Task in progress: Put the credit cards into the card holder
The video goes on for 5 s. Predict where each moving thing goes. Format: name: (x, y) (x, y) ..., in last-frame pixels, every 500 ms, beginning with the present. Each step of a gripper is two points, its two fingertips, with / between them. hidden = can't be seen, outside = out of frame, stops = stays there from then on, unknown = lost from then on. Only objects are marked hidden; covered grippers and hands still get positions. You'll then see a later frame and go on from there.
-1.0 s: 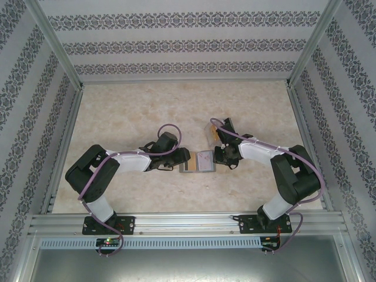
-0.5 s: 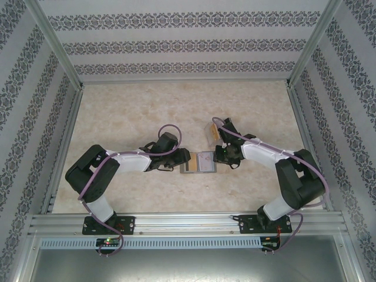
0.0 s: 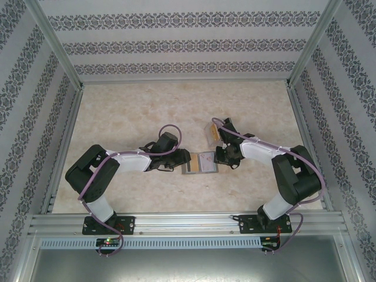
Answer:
gray folding card holder: (200, 163) (203, 161) (196, 160) (196, 160) (196, 160) (197, 160) (199, 159) (206, 160) (209, 160) stops
robot's left gripper: (182, 162)/(189, 159) (185, 159)/(191, 156) (203, 153)/(208, 151) (181, 146)/(191, 142) (179, 152)/(189, 148) (179, 155)/(188, 152) (185, 152)/(192, 150) (198, 152)/(203, 148) (206, 157)/(212, 154) stops
robot's right gripper: (217, 161)/(222, 162) (218, 161)/(222, 162) (217, 160)/(221, 161) (218, 158)/(222, 160) (219, 161)/(223, 162) (218, 161)/(222, 162) (219, 161)/(222, 162) (219, 161)/(222, 162) (228, 153)/(233, 155) (223, 159)/(227, 161) (224, 159)/(226, 159)

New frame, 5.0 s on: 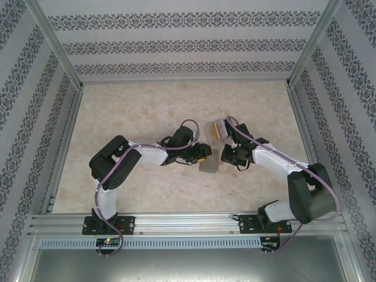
robot's left gripper: (206, 157)/(212, 154) (206, 157)/(212, 154) (207, 157)/(212, 154) (208, 157)/(211, 155) (208, 157)/(208, 157) (208, 157)/(208, 157) (208, 157)/(208, 157) (207, 157)/(208, 157) (204, 152)/(206, 151) (167, 137)/(178, 135) (104, 139)/(124, 132)
robot's right gripper: (224, 159)/(227, 160) (224, 159)/(226, 160) (223, 158)/(223, 159) (217, 155)/(217, 156) (214, 158)/(214, 158) (212, 158)/(212, 158) (211, 159)/(211, 159) (211, 158)/(213, 159) (230, 142)/(238, 145) (252, 134)/(270, 137) (251, 127)/(267, 130)

